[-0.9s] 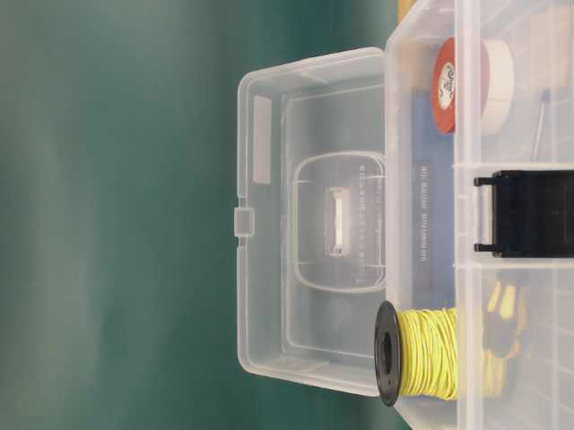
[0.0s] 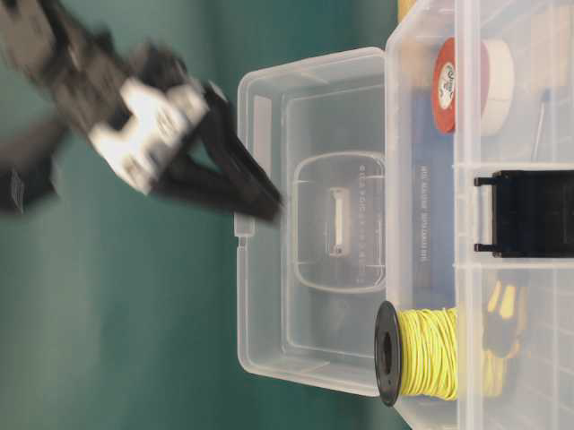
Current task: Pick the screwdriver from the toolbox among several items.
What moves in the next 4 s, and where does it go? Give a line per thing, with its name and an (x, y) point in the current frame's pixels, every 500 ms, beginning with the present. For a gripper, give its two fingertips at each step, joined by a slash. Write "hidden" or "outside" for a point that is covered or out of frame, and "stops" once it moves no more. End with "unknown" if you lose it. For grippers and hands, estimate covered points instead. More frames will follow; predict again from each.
black and yellow screwdriver: (517, 264) (517, 264) (517, 264) (429, 249) (281, 192) (449, 234) hidden hidden hidden
black robot gripper: (276, 219)/(283, 205) (460, 300)/(460, 286) (510, 337)/(511, 298) (400, 305)/(408, 277) (242, 239)/(247, 213) (418, 311)/(427, 278) outside outside (204, 106)/(213, 91)

